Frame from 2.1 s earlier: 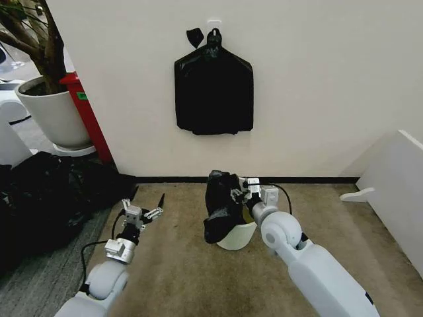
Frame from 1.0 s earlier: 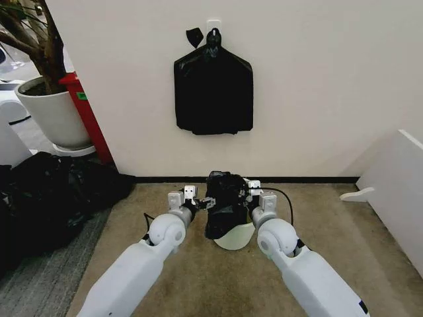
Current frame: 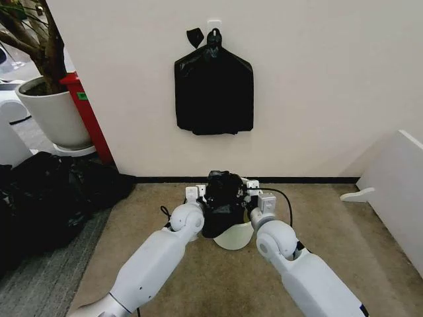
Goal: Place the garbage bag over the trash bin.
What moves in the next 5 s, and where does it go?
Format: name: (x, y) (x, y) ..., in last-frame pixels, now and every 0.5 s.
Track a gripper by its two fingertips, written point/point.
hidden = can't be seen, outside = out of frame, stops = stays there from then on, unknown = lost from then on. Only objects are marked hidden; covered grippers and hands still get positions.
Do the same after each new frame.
black garbage bag: (224, 203) (221, 200) (215, 196) (212, 194) (211, 189) (210, 186) (206, 184) (204, 178) (205, 177) (207, 179) (208, 180)
white trash bin: (233, 213) (233, 205) (229, 198) (224, 199) (216, 197) (208, 196) (206, 190) (204, 183) stops
robot's left gripper: (207, 200)/(213, 200) (208, 193)/(209, 193) (204, 180)/(204, 180) (202, 178)/(202, 178) (189, 176)/(190, 176) (184, 174)/(184, 174) (183, 166)/(183, 166) (175, 161)/(175, 161) (177, 166)/(177, 166) (175, 166)/(176, 166) (180, 168)/(180, 168)
robot's right gripper: (239, 183)/(239, 183) (242, 183)/(237, 184) (244, 182)/(226, 184) (235, 182)/(227, 183) (242, 176)/(242, 176) (251, 179)/(250, 179) (240, 195)/(239, 195) (247, 191)/(234, 200) (238, 186)/(218, 207) (237, 193)/(219, 214) (223, 194)/(211, 212)

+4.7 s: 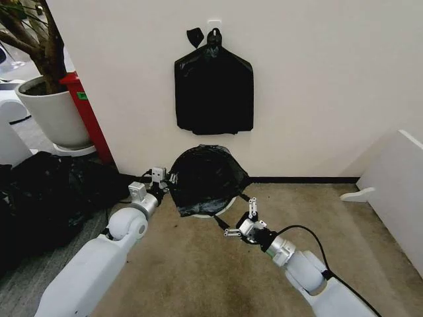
black garbage bag: (208, 180) (208, 179) (208, 179) (209, 177) (211, 175) (208, 175) (217, 185) (224, 195) (226, 202) stops
white trash bin: (206, 183) (205, 181) (204, 180) (206, 178) (208, 176) (206, 176) (216, 186) (224, 196) (226, 204) stops
robot's left gripper: (178, 167)/(179, 167) (179, 168)/(180, 168) (178, 166)/(178, 166) (172, 161)/(173, 161) (179, 165)/(179, 165) (174, 163)/(175, 163) (186, 171)/(186, 171) (194, 181)/(194, 181) (195, 186)/(196, 186) stops
robot's right gripper: (232, 193)/(216, 215) (219, 197)/(211, 210) (218, 208)/(218, 209) (219, 222)/(219, 222) (229, 213)/(229, 213) (234, 226)/(231, 232) (222, 194)/(211, 207) (219, 183)/(219, 183) (235, 191)/(235, 191) (225, 192)/(225, 192) (234, 193)/(234, 193)

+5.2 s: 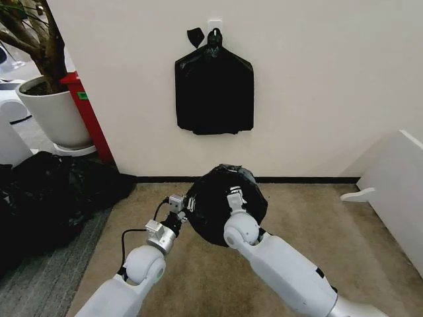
robot's right gripper: (241, 194)/(241, 194) (228, 190)/(228, 190) (244, 189)/(244, 189) (232, 202)/(232, 202) (233, 195)/(233, 195) (228, 213)/(228, 213) (234, 203)/(234, 203) (226, 209)/(226, 209) (234, 199)/(234, 199) (230, 196)/(230, 197) (225, 193)/(225, 193)

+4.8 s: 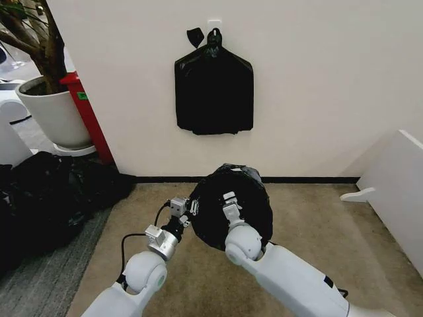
black garbage bag: (232, 208) (232, 210) (227, 209) (212, 198) (203, 188) (200, 188) (205, 190) (209, 191) (209, 189) (202, 183) (195, 176)
white trash bin: (232, 208) (233, 210) (227, 209) (213, 197) (206, 183) (203, 182) (207, 184) (211, 185) (210, 184) (203, 180) (196, 176)
robot's left gripper: (199, 189)/(199, 189) (201, 192)/(201, 192) (196, 191)/(197, 191) (182, 181)/(183, 181) (177, 167)/(178, 167) (175, 166)/(175, 166) (176, 166)/(176, 166) (178, 167)/(178, 167) (179, 166)/(179, 166) (163, 168)/(164, 168) (160, 174)/(160, 174)
robot's right gripper: (231, 195)/(231, 195) (234, 189)/(234, 189) (206, 204)/(201, 206) (214, 175)/(193, 190) (250, 153)/(226, 162) (246, 160)/(228, 169) (237, 168)/(232, 172) (241, 168)/(241, 168) (246, 169)/(246, 170) (259, 162)/(250, 164) (238, 183)/(223, 194)

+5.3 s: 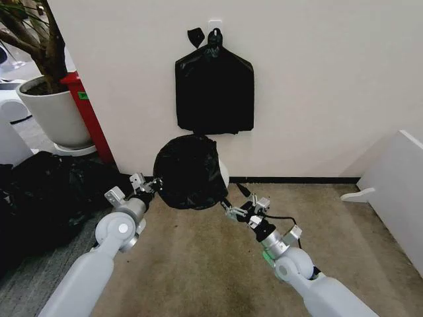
black garbage bag: (190, 172) (191, 173) (193, 172) (195, 172) (196, 172) (210, 215) (216, 222) (218, 216) stops
white trash bin: (192, 173) (192, 174) (195, 173) (196, 172) (196, 172) (210, 216) (215, 223) (216, 220) stops
robot's left gripper: (163, 175)/(164, 175) (165, 174)/(165, 174) (166, 173)/(166, 173) (167, 173)/(167, 173) (166, 173)/(166, 173) (182, 209)/(182, 209) (184, 218)/(189, 216) (175, 211)/(191, 206) (148, 176)/(174, 173) (110, 174)/(139, 168) unknown
robot's right gripper: (236, 183)/(220, 191) (228, 185)/(222, 188) (229, 190)/(229, 190) (233, 194)/(233, 194) (242, 199)/(236, 206) (275, 160)/(255, 165) (265, 168)/(242, 176) (262, 173)/(239, 182) (283, 172)/(257, 176) (334, 163)/(302, 164) unknown

